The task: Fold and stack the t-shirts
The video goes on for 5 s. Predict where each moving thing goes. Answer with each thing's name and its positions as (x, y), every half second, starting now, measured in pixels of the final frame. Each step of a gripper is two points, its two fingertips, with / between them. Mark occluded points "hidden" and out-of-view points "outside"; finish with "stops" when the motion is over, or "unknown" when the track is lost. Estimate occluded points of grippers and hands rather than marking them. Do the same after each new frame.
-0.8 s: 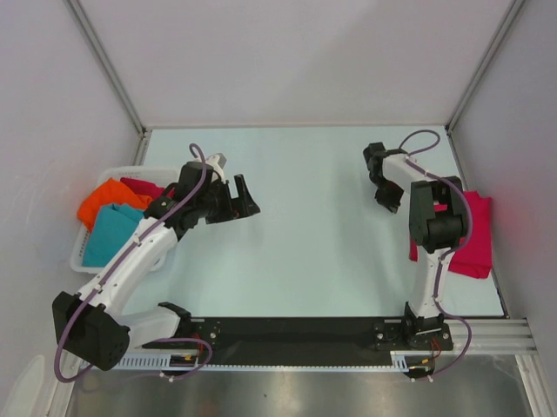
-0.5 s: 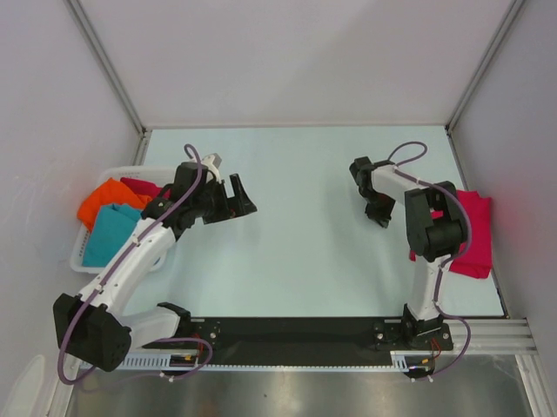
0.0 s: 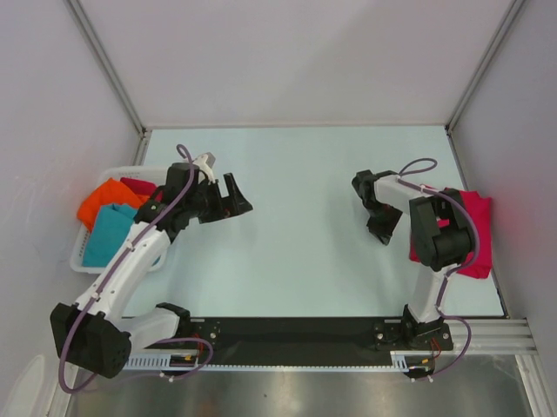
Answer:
folded red t-shirt: (453, 233) (453, 233) (454, 232) (455, 231) (456, 231) (456, 231) (459, 233) (461, 234) stops
robot's left gripper: (226, 213)/(250, 207) (221, 212)/(245, 206) (220, 214)/(244, 208) (216, 214)/(240, 208) (216, 216)/(240, 209) (217, 216)/(240, 209) (216, 215)/(239, 209) (214, 215)/(238, 208) (214, 215)/(237, 208) (214, 215)/(237, 208) (191, 193)/(219, 185)
robot's right gripper: (386, 242)/(388, 243) (401, 246)/(402, 247) (421, 249)/(423, 250) (431, 257)/(433, 258) (443, 263)/(444, 264) (430, 234)/(432, 235) (426, 244)/(428, 245) (426, 247)/(428, 248) (433, 250)/(434, 251) (421, 224)/(422, 224) (335, 187)/(344, 189)

